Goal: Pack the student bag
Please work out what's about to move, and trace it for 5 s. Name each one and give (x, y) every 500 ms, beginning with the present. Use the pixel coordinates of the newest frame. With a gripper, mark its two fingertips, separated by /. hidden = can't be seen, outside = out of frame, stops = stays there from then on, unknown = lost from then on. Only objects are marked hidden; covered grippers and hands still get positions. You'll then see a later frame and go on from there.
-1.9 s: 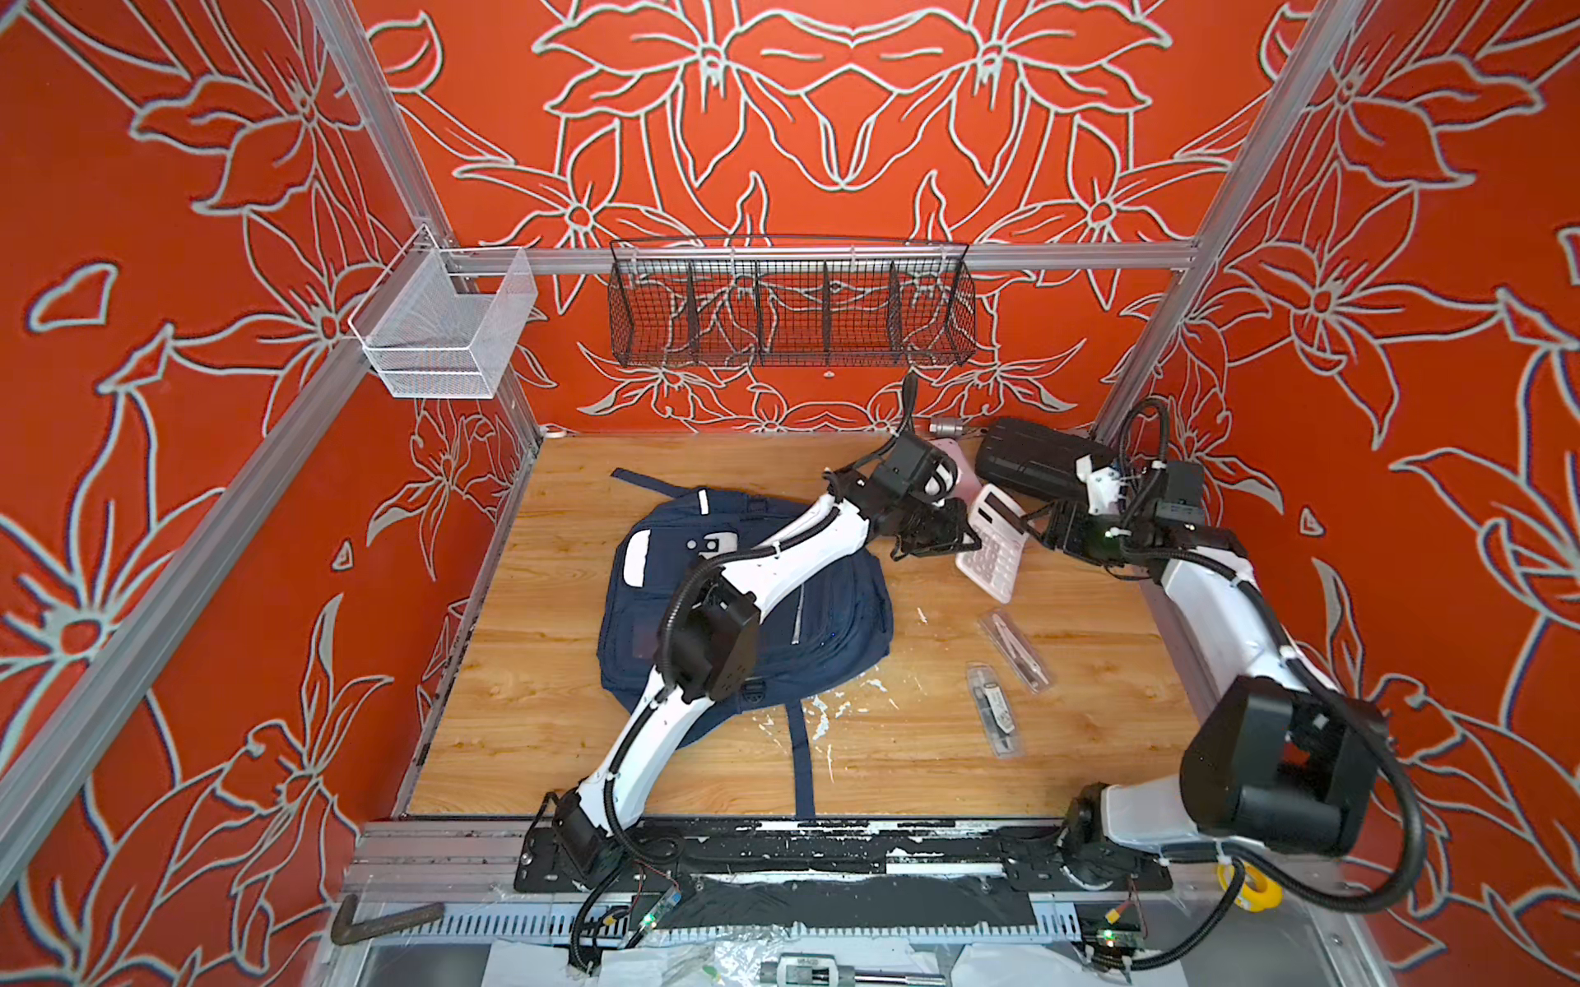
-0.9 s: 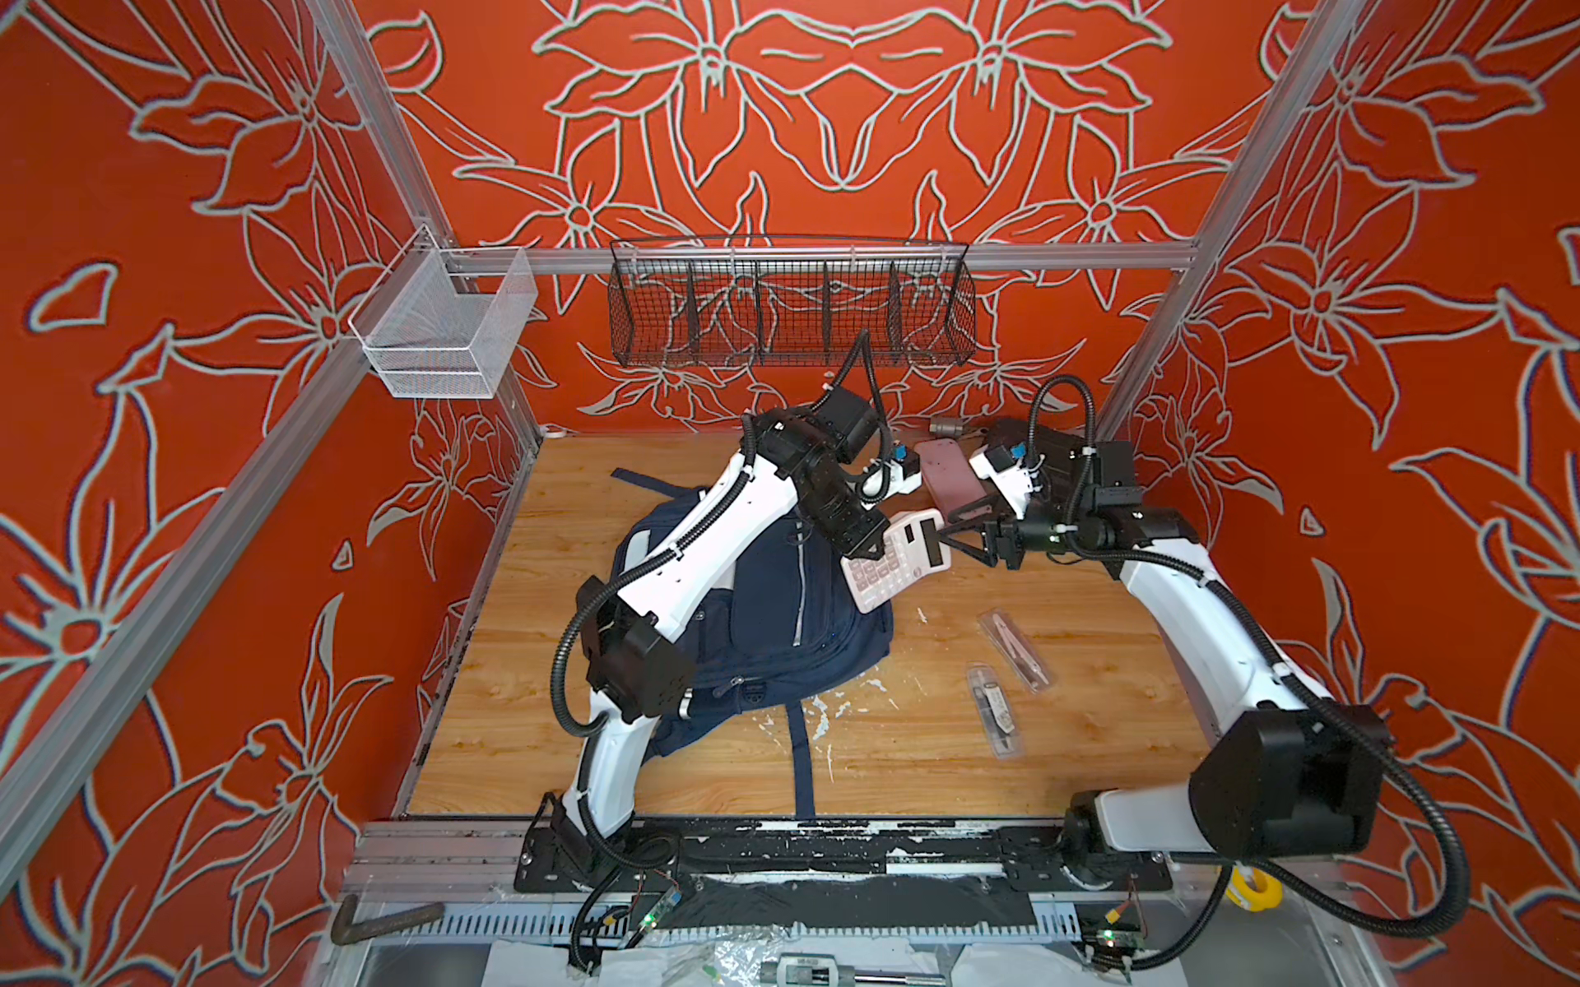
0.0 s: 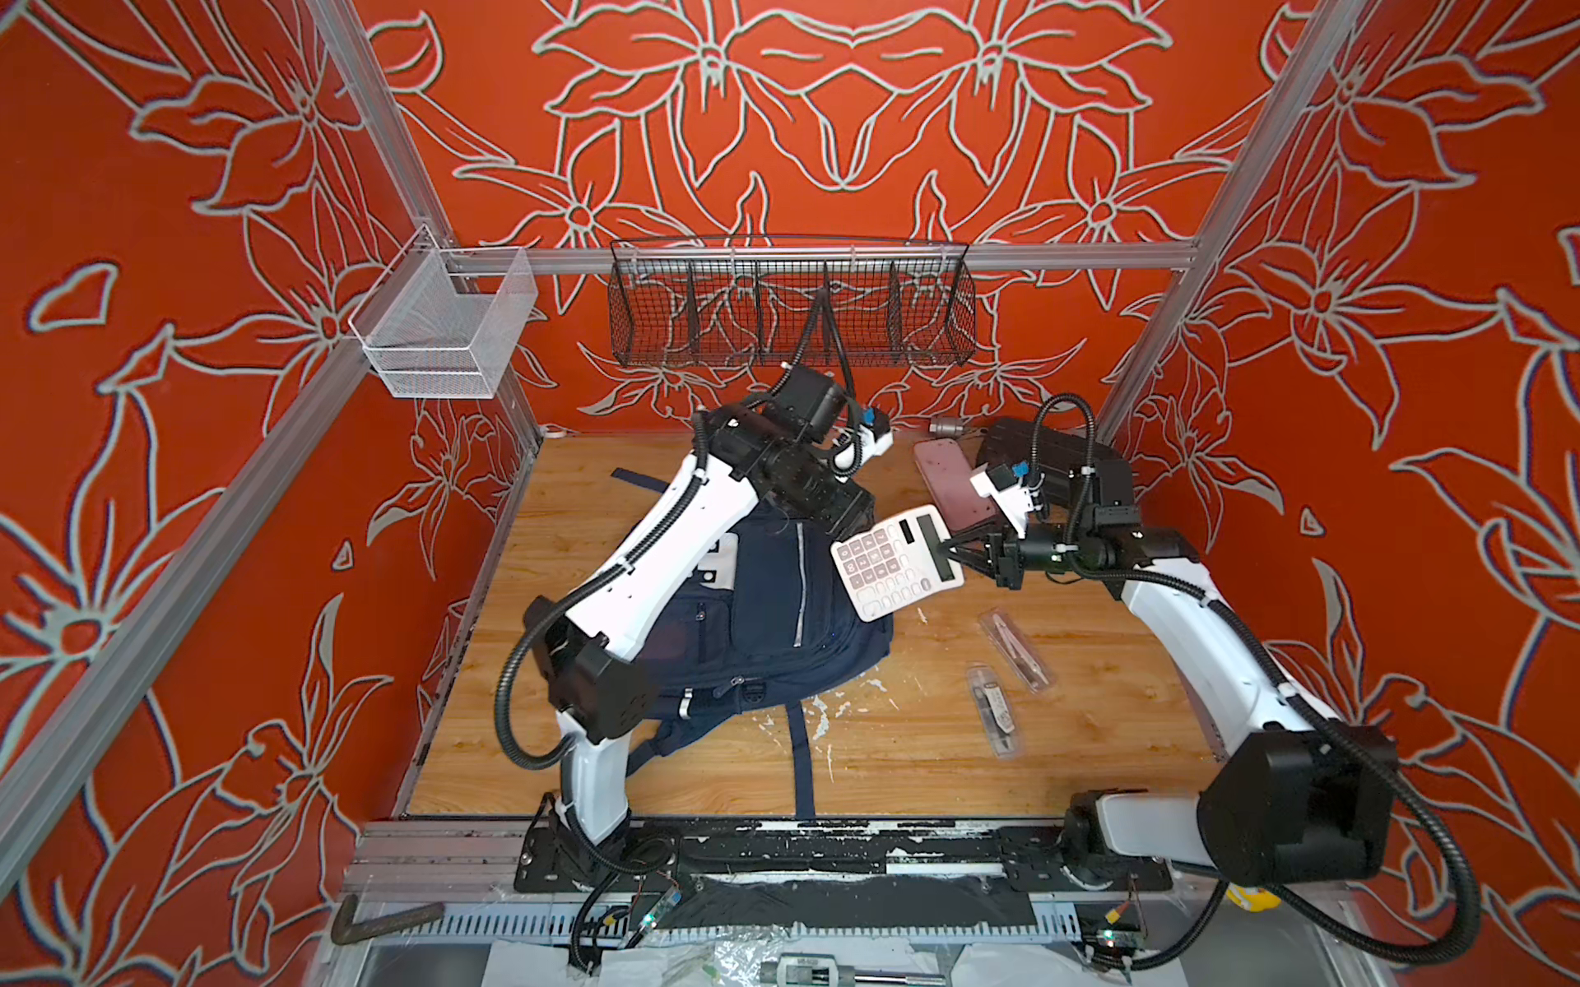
pink and white calculator: (896, 563) (931, 538) (941, 531) (941, 535) (923, 560) (859, 583) hidden hidden hidden hidden hidden
left gripper: (847, 540)/(872, 518) (795, 582)/(817, 560) (832, 597)/(852, 587) (837, 600)/(847, 595) (795, 563)/(805, 558) (787, 565)/(797, 560) (784, 568)/(794, 563) (783, 570)/(793, 565) (784, 569)/(794, 564) (793, 565)/(803, 561) (801, 562)/(811, 557)
right gripper: (943, 543)/(948, 553) (973, 531)/(975, 538) (983, 526)/(985, 533) (983, 531)/(985, 538) (965, 550)/(968, 558) (895, 571)/(898, 580) (857, 577)/(860, 588) (846, 568)/(852, 582) (904, 516)/(916, 540) (918, 503)/(927, 527) (932, 491)/(939, 514)

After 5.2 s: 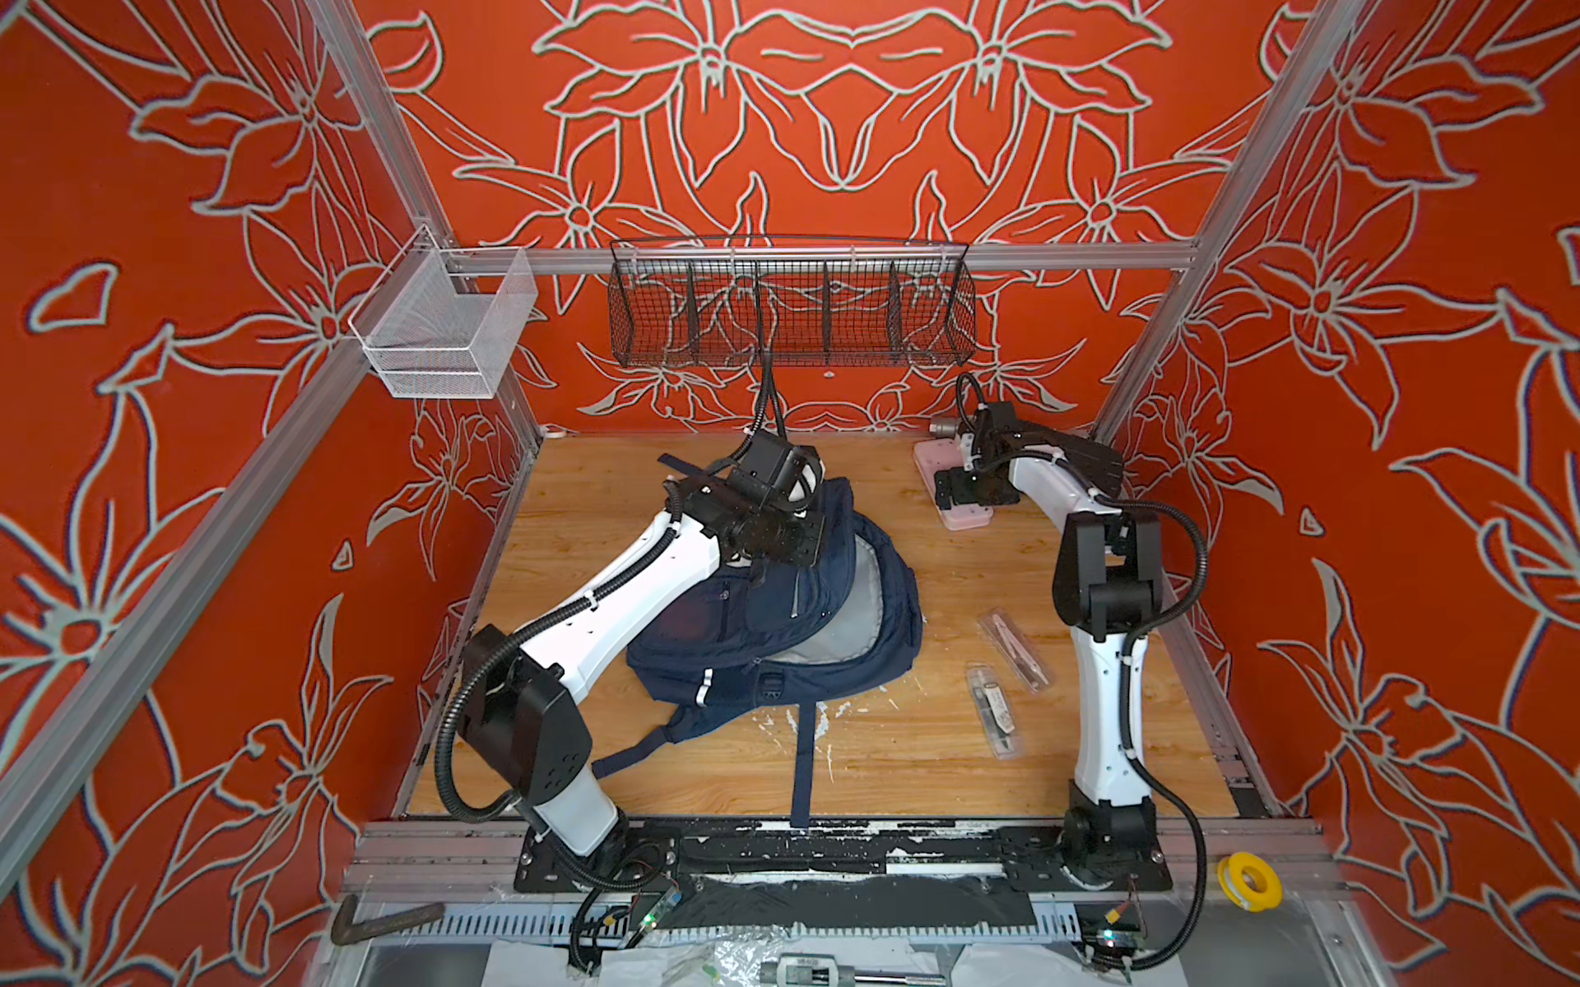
pink pencil case: (953, 481) (953, 484) (955, 487) (961, 488) (959, 495) (909, 559) (859, 585) (836, 582) (833, 591) (827, 595) hidden
right gripper: (938, 486)/(943, 508) (937, 491)/(942, 511) (939, 495)/(943, 515) (947, 499)/(951, 520) (949, 513)/(954, 536) (912, 580)/(920, 604) (847, 597)/(857, 619) (834, 574)/(845, 597) (836, 576)/(852, 600) (856, 590)/(873, 617) (913, 579)/(928, 606)

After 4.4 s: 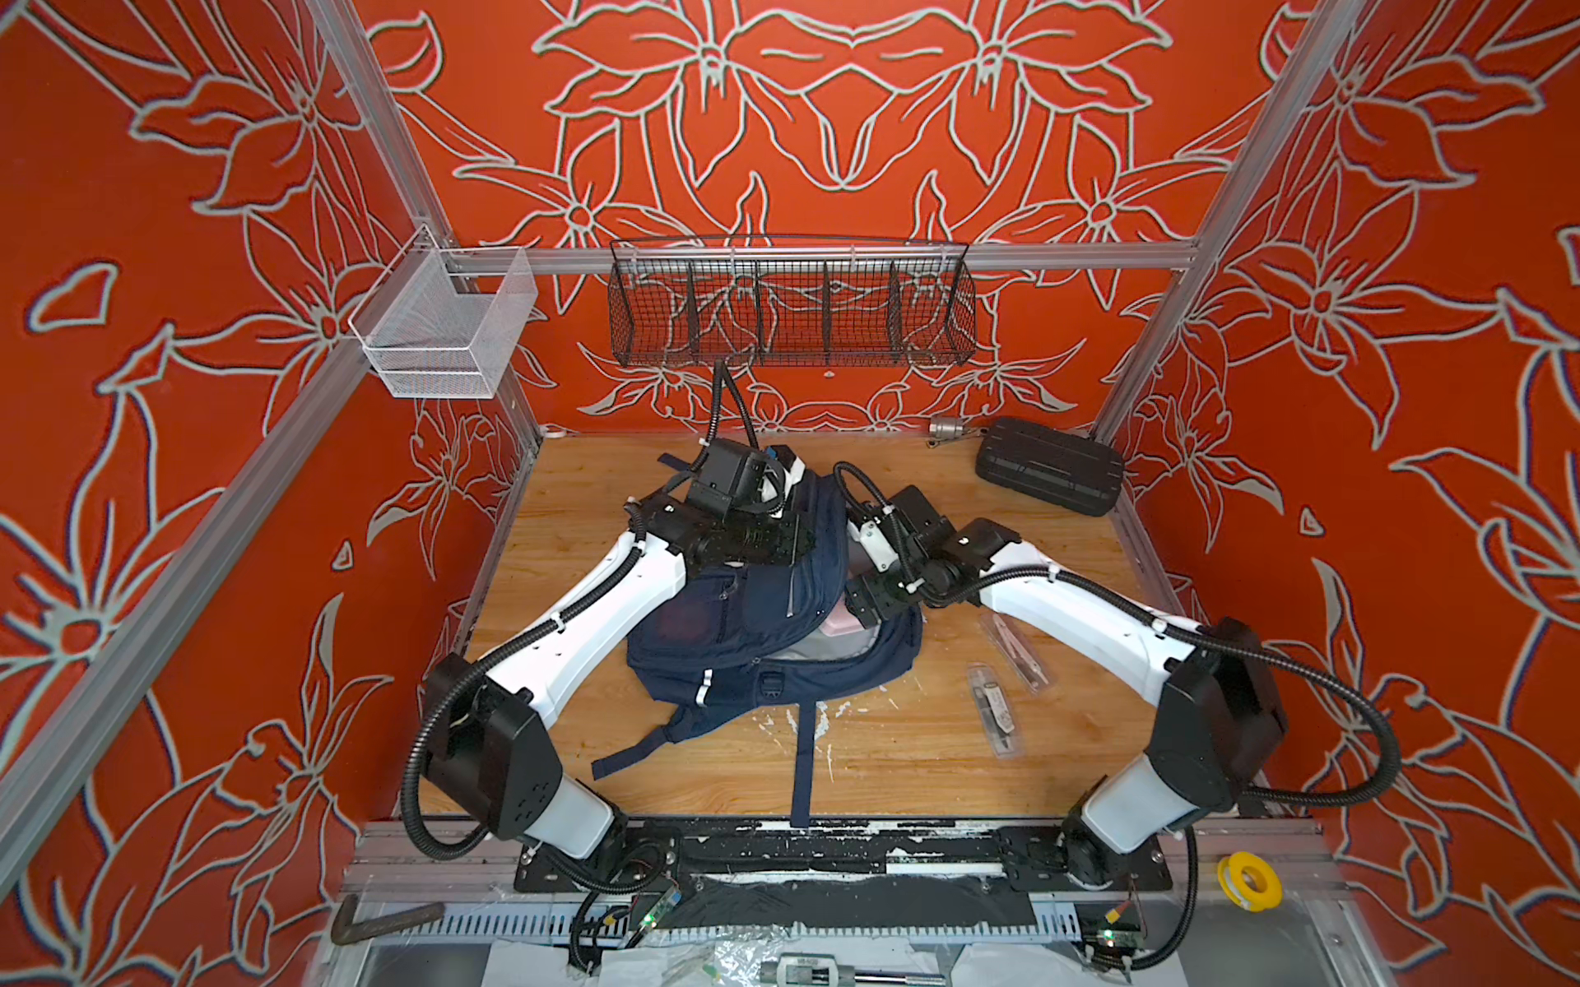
navy blue backpack: (773, 597) (775, 603) (775, 604) (777, 599) (787, 593) (795, 588) (800, 585) (800, 585) (804, 583) (809, 588) (820, 594)
left gripper: (790, 555)/(800, 550) (825, 559)/(835, 552) (815, 584)/(836, 560) (744, 645)/(770, 625) (742, 661)/(764, 647) (758, 669)/(777, 657) (769, 677)/(787, 667) (772, 688)/(786, 679) (775, 669)/(785, 661) (777, 658)/(787, 650) (793, 654)/(803, 647)
right gripper: (844, 592)/(862, 619) (902, 581)/(917, 608) (901, 569)/(914, 598) (875, 592)/(891, 603) (891, 569)/(900, 577) (897, 557)/(905, 565) (901, 550)/(908, 558) (901, 550)/(908, 558) (911, 540)/(920, 552) (929, 518)/(949, 550) (872, 608)/(892, 641)

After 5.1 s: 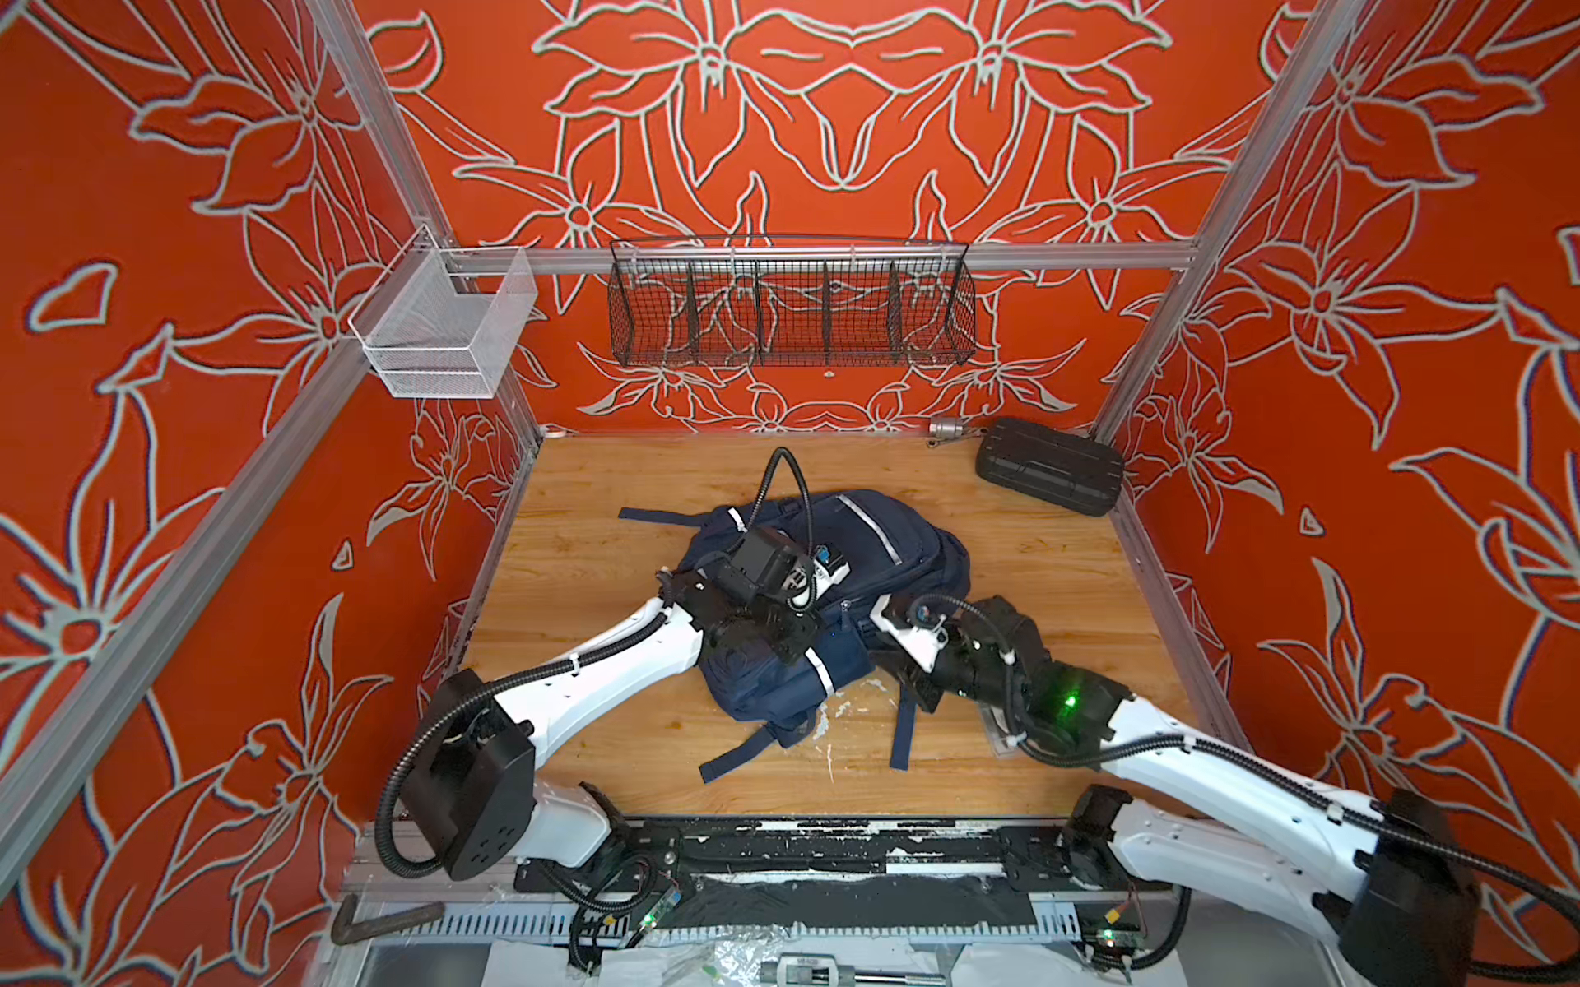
left gripper: (797, 654)/(807, 646) (820, 642)/(829, 634) (827, 633)/(836, 625) (829, 629)/(839, 622) (828, 633)/(837, 626) (813, 648)/(823, 641) (800, 655)/(810, 648) (797, 661)/(807, 654) (793, 663)/(803, 655) (773, 663)/(783, 655) (762, 632)/(773, 622)
right gripper: (857, 632)/(876, 664) (862, 629)/(876, 656) (853, 631)/(866, 651) (853, 630)/(863, 644) (879, 618)/(891, 645) (872, 612)/(883, 641) (863, 614)/(871, 633) (859, 614)/(866, 629) (869, 612)/(876, 627) (919, 605)/(926, 619) (924, 615)/(931, 630)

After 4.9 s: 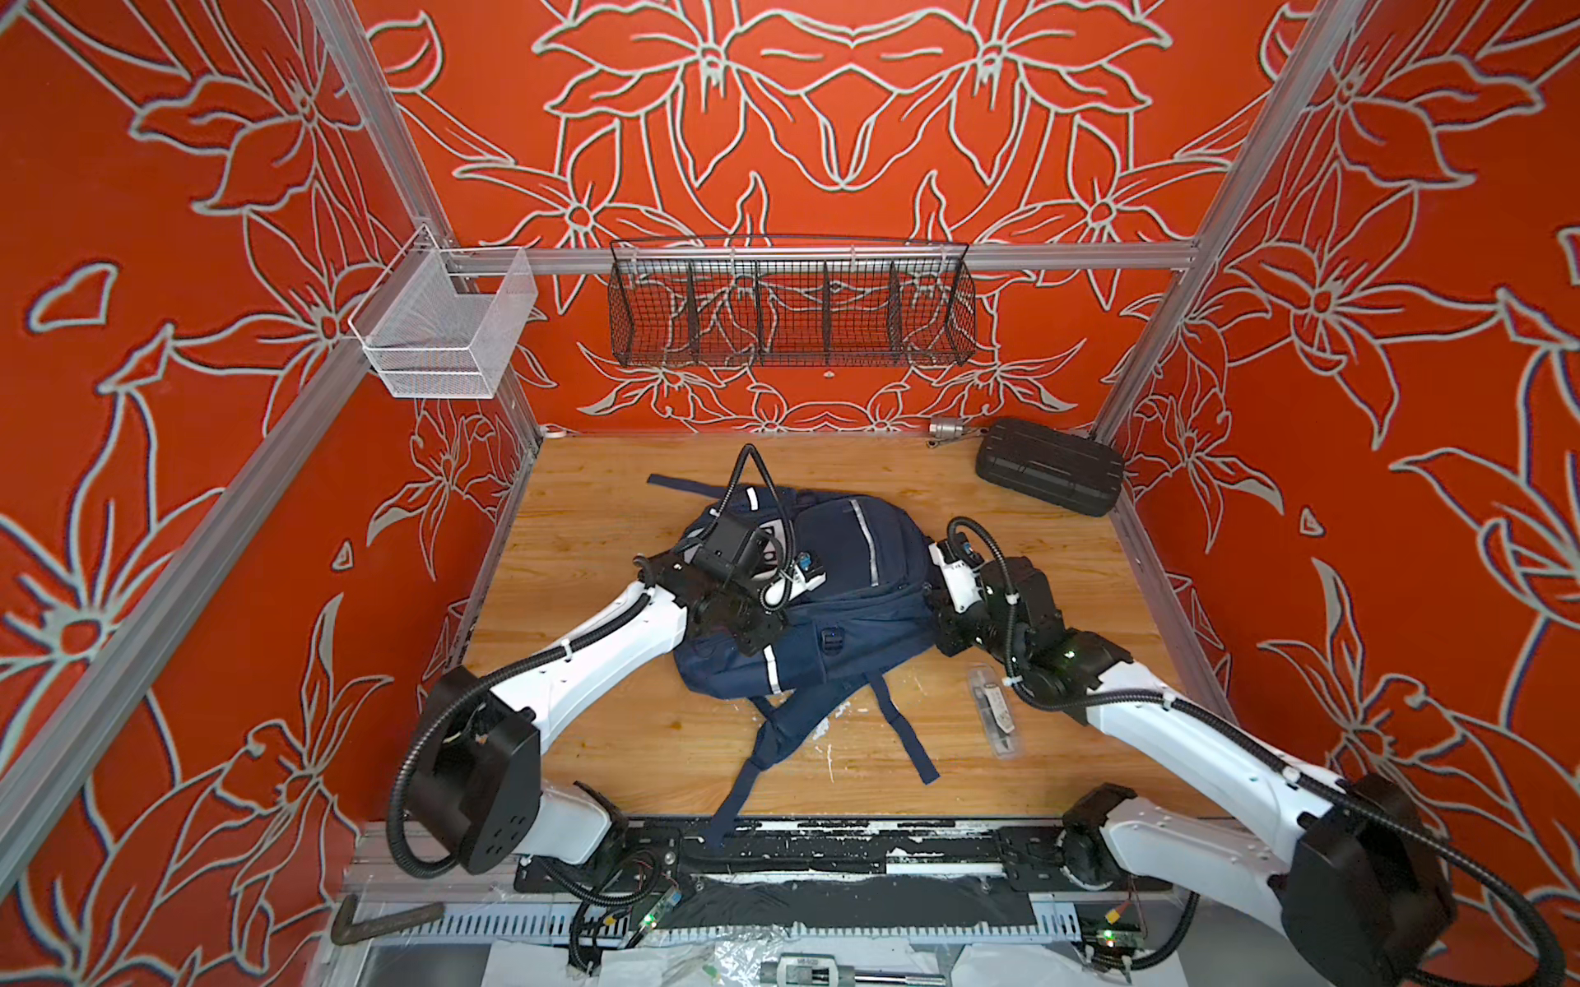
navy blue backpack: (807, 590) (807, 566) (807, 558) (807, 558) (807, 558) (811, 558) (820, 559) (829, 560) (832, 558) (837, 560) (829, 573)
left gripper: (763, 639)/(773, 632) (757, 602)/(773, 582) (790, 592)/(805, 560) (810, 614)/(826, 588) (823, 624)/(837, 607) (809, 606)/(820, 595) (771, 573)/(783, 561) (733, 540)/(746, 526) (795, 629)/(817, 597) (810, 622)/(827, 600) (778, 643)/(803, 617)
right gripper: (931, 614)/(938, 629) (896, 616)/(903, 631) (884, 617)/(891, 632) (884, 620)/(891, 635) (884, 622)/(891, 637) (886, 620)/(893, 635) (891, 616)/(898, 631) (896, 612)/(904, 627) (884, 614)/(891, 629) (913, 609)/(921, 624) (926, 585)/(934, 601)

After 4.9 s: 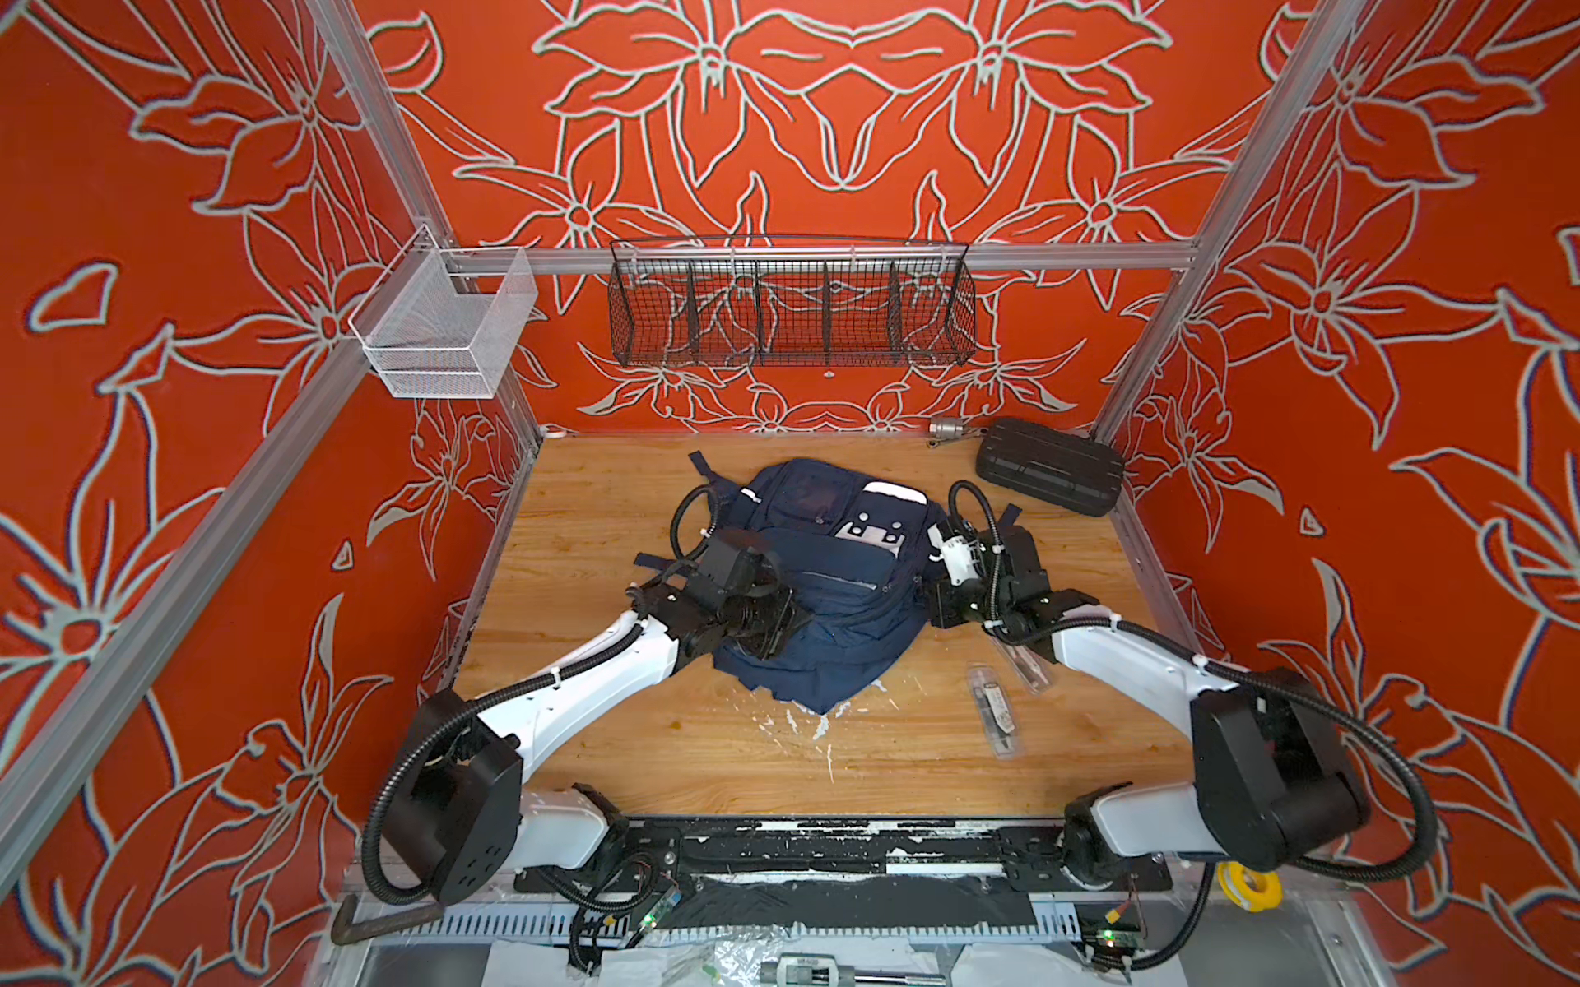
navy blue backpack: (829, 572) (826, 576) (823, 579) (822, 580) (819, 578) (813, 576) (798, 583) (784, 589) stops
left gripper: (775, 646)/(800, 619) (786, 633)/(812, 610) (797, 620)/(824, 600) (796, 635)/(820, 619) (789, 642)/(808, 630) (780, 641)/(795, 634) (762, 638)/(776, 630) (744, 634)/(757, 627) stops
right gripper: (923, 587)/(931, 602) (933, 580)/(944, 600) (943, 572)/(957, 598) (945, 575)/(960, 603) (927, 584)/(942, 608) (902, 592)/(917, 612) (875, 593)/(888, 609) (849, 595)/(859, 607) stops

